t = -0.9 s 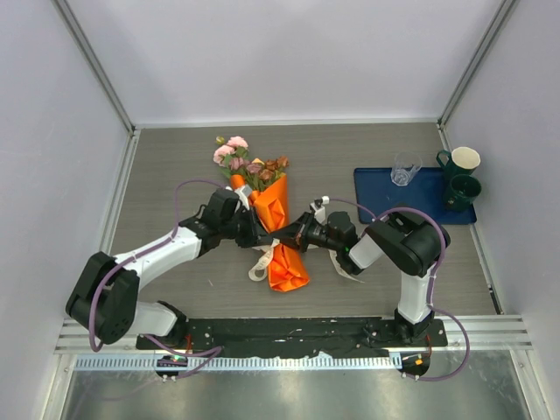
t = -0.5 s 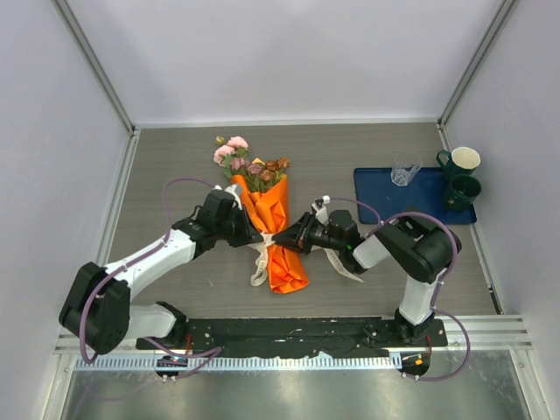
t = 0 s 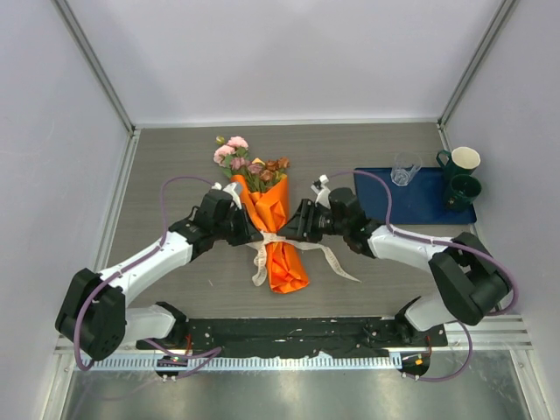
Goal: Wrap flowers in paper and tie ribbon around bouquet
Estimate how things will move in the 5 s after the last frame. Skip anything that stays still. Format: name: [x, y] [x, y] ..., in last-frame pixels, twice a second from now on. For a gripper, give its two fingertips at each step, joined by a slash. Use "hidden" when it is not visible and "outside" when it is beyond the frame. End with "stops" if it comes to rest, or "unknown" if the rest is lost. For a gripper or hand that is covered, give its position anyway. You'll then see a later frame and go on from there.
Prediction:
cream ribbon: [291, 250] [291, 250] [291, 250] [291, 250] [291, 252] [289, 252] [286, 250] [283, 247] [280, 247] [277, 248] [274, 248]
robot's left gripper: [262, 236]/[262, 236] [264, 235]/[264, 235] [264, 236]/[264, 236] [264, 238]/[264, 238] [264, 238]/[264, 238] [245, 258]/[260, 254] [249, 276]/[265, 273] [254, 266]/[255, 266] [241, 273]/[241, 273] [233, 275]/[233, 275] [211, 280]/[211, 280]
robot's right gripper: [278, 233]/[287, 236] [267, 231]/[276, 233] [264, 225]/[274, 226] [257, 230]/[268, 231] [259, 233]/[259, 233] [268, 233]/[268, 233] [269, 226]/[269, 226] [270, 226]/[270, 226] [287, 220]/[287, 220] [304, 221]/[304, 221] [307, 225]/[307, 225]

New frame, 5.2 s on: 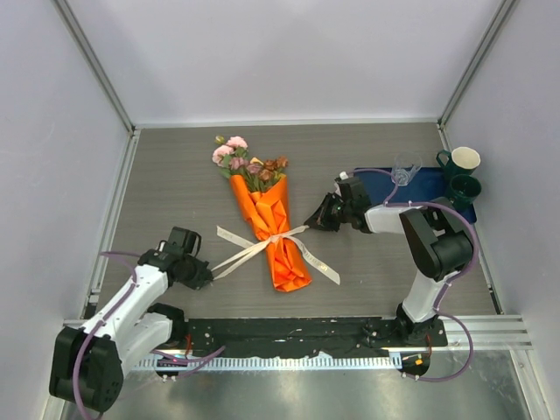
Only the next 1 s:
robot's left gripper: [210, 278]/[210, 278] [206, 269]/[206, 269] [199, 268]/[199, 268]
robot's right gripper: [307, 224]/[307, 224] [318, 220]/[318, 220] [327, 221]/[327, 221]

